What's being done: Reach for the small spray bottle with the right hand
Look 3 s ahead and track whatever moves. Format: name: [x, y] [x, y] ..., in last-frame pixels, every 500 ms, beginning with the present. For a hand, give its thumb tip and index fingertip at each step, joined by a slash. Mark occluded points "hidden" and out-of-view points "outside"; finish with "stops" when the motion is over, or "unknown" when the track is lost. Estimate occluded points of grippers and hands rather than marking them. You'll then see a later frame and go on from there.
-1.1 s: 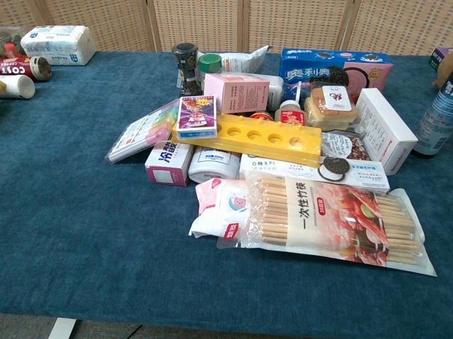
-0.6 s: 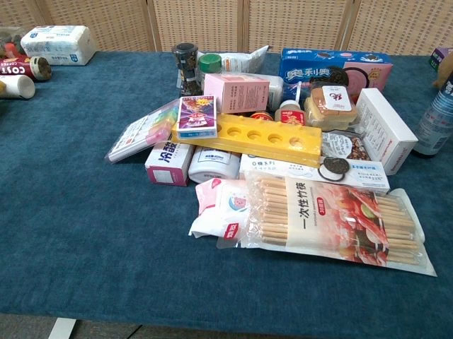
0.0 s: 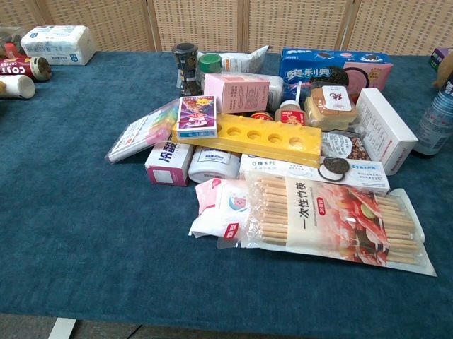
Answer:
small blue spray bottle: [438, 117] [438, 117] [438, 116] [435, 112] [437, 111] [443, 110] [440, 45]
gloved right hand: outside outside outside [431, 111]/[435, 67] [417, 110]/[425, 71] [443, 82]/[452, 56] outside

